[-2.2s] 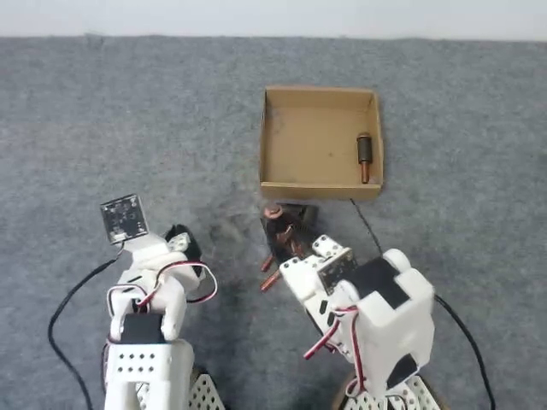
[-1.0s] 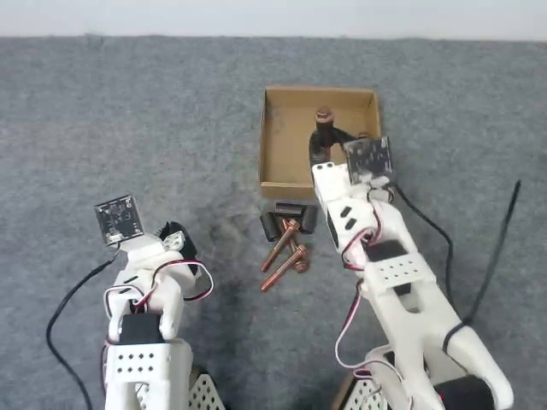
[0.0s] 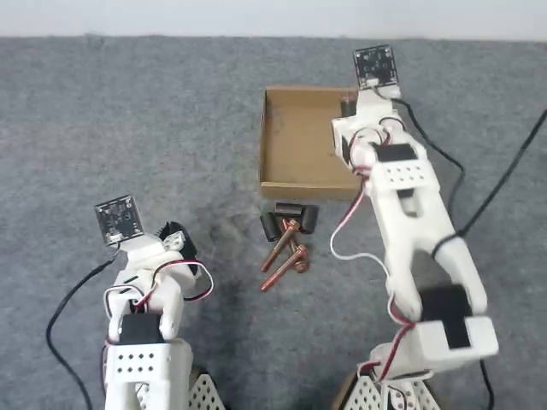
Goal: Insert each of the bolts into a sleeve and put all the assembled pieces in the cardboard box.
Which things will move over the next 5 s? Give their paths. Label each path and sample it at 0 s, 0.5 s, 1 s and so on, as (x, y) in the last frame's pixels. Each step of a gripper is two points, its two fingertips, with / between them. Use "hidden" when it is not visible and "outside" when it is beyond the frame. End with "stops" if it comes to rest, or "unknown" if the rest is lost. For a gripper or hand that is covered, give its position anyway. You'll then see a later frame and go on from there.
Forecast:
copper bolt: (350, 126) (348, 150) (352, 159) (349, 162) (345, 164) hidden hidden hidden (344, 165) stops
black sleeve: (349, 114) hidden hidden hidden hidden hidden hidden hidden (343, 160) stops
right gripper: (341, 120)/(357, 117) (339, 144)/(356, 143) (343, 154)/(360, 152) (340, 156)/(362, 153) (339, 154)/(361, 150) (326, 165)/(348, 160) (314, 177)/(336, 170) (271, 218)/(291, 206) (265, 225)/(285, 214) (264, 227)/(282, 217) (264, 229)/(280, 220)

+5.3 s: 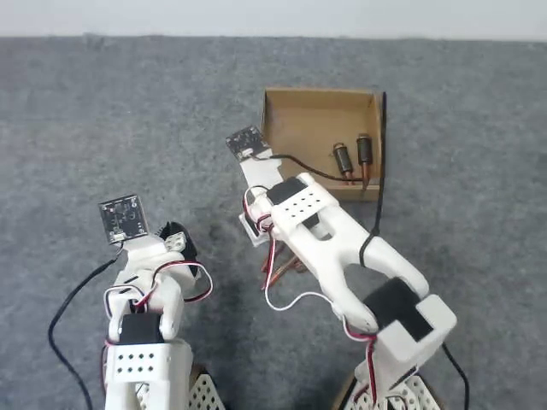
left gripper: (168, 223)/(174, 222) (168, 223)/(174, 222) (168, 223)/(174, 222) (168, 223)/(174, 222) (168, 223)/(174, 222) (172, 223)/(178, 222) (193, 225)/(199, 226) (228, 232)/(235, 234) (256, 238)/(265, 242) (269, 241)/(283, 249) (271, 240)/(287, 248)
right gripper: (263, 230)/(279, 222) (267, 226)/(282, 218) (271, 223)/(286, 215) (306, 220)/(322, 214) (385, 235)/(401, 236) (434, 262)/(449, 269) (442, 265)/(457, 273) stops

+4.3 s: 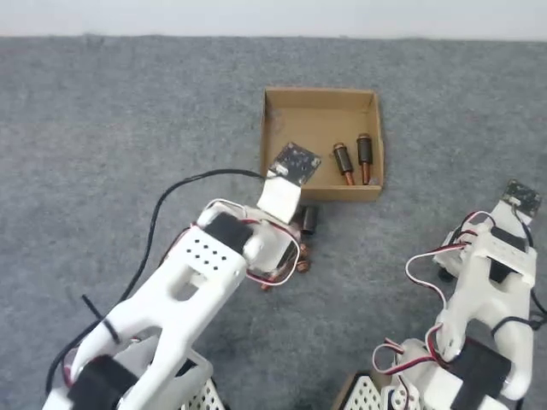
copper bolt: (281, 248) (281, 248) hidden hidden hidden hidden hidden (235, 237) stops
left gripper: (269, 242)/(280, 248) (268, 241)/(288, 250) (274, 239)/(285, 245) (257, 238)/(268, 243) (240, 237)/(250, 240) (230, 236)/(241, 239) (229, 237)/(243, 240) (228, 237)/(245, 241) (227, 238)/(246, 241) (227, 233)/(247, 236) (227, 233)/(247, 236)

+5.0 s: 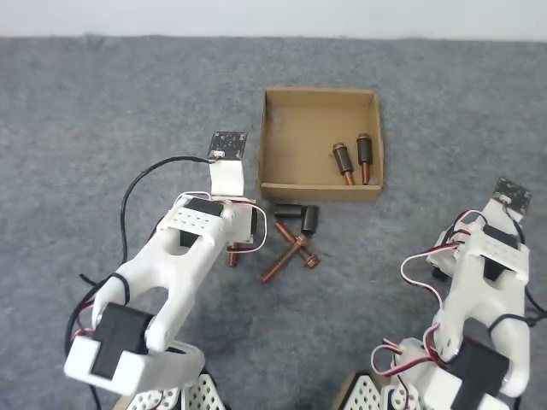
black sleeve: (443, 268) (443, 268) (443, 268) (440, 257) (427, 203) (413, 149) (387, 109) (318, 140) (282, 194) (278, 215) (278, 214)
copper bolt: (236, 237) (236, 237) (235, 238) (231, 239) (221, 235) (211, 232) (203, 229) (203, 225) (203, 224) (203, 222) (200, 205)
left gripper: (227, 233)/(247, 236) (226, 231)/(248, 234) (229, 224)/(247, 225) (227, 224)/(238, 225) (216, 223)/(228, 222) (206, 221)/(217, 220) (197, 219)/(209, 217) (197, 216)/(209, 214) (197, 214)/(209, 213) (197, 213)/(208, 211) (193, 194)/(205, 192)
right gripper: (435, 265)/(450, 272) (435, 265)/(450, 272) (435, 265)/(450, 272) (432, 254)/(448, 261) (418, 200)/(435, 205) (404, 146)/(422, 149) (378, 108)/(396, 108) (309, 140)/(327, 135) (273, 197)/(290, 187) (269, 218)/(285, 207) (269, 217)/(285, 207)

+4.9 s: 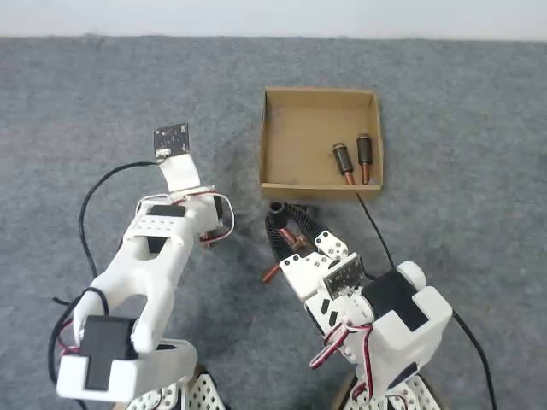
copper bolt: (202, 217) (192, 158) (234, 162) (265, 175) (271, 177) (269, 179) (265, 181) (272, 193) (273, 205) (274, 209) (279, 214)
left gripper: (196, 207)/(207, 205) (184, 143)/(195, 142) (227, 146)/(239, 147) (258, 159)/(271, 161) (263, 161)/(277, 165) (261, 163)/(275, 167) (257, 166)/(270, 169) (264, 179)/(278, 182) (265, 191)/(279, 195) (265, 195)/(281, 199) (267, 194)/(295, 206)

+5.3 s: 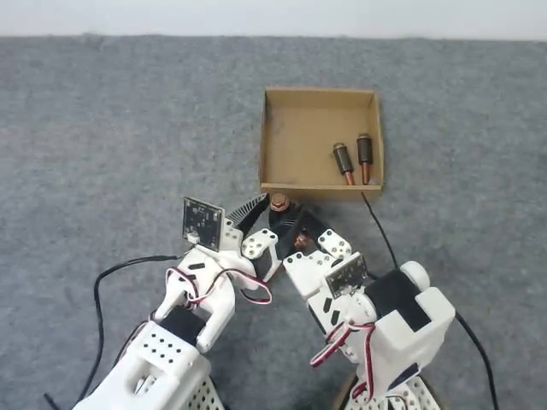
black sleeve: (281, 214) (280, 214) (281, 214) (302, 206) (331, 163) (326, 132) (326, 114) (331, 126) hidden hidden hidden
copper bolt: (281, 218) (280, 216) (281, 217) (302, 209) (331, 168) (326, 137) (326, 121) (331, 133) (332, 148) (332, 155) (332, 161)
left gripper: (268, 194)/(303, 210) (257, 184)/(294, 195) (211, 179)/(217, 180) (182, 202)/(188, 202) (177, 228)/(183, 228) (177, 233)/(183, 233) stops
right gripper: (273, 215)/(290, 206) (272, 215)/(289, 206) (273, 215)/(290, 205) (292, 204)/(311, 196) (321, 159)/(341, 156) (316, 128)/(335, 124) (317, 114)/(335, 110) (322, 128)/(339, 125) (323, 143)/(340, 140) (323, 151)/(340, 147) (322, 156)/(339, 152)

